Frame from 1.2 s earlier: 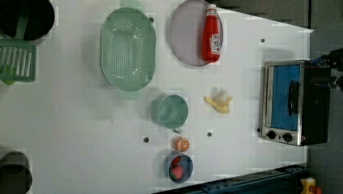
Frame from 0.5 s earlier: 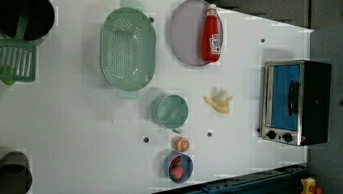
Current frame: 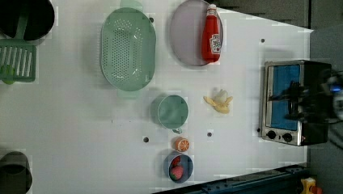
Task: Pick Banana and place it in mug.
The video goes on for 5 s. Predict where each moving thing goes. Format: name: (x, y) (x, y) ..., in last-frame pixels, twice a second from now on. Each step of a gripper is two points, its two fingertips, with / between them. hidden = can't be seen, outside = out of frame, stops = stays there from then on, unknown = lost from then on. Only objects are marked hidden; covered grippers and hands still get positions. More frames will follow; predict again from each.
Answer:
peeled toy banana: (219, 102) (219, 102) (219, 102) (219, 102) (220, 101) (220, 100) (239, 107) (227, 110) (212, 113) (197, 115) (177, 117)
black robot gripper: (270, 99)/(284, 117) (236, 105)/(254, 115) (223, 93)/(239, 102) (218, 97)/(232, 104) (213, 100)/(224, 105) (212, 100)/(222, 105) (231, 108)/(242, 112) (218, 111)/(230, 117) (203, 114)/(215, 120) (187, 117)/(200, 124) (167, 117)/(179, 125)

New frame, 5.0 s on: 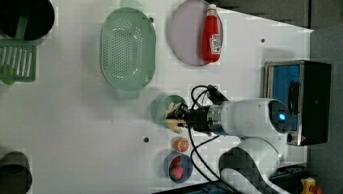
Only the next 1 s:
peeled toy banana: (175, 117) (170, 118) (168, 118)
black robot gripper: (166, 117)/(177, 125) (169, 108)/(187, 124) (196, 102)/(214, 121)

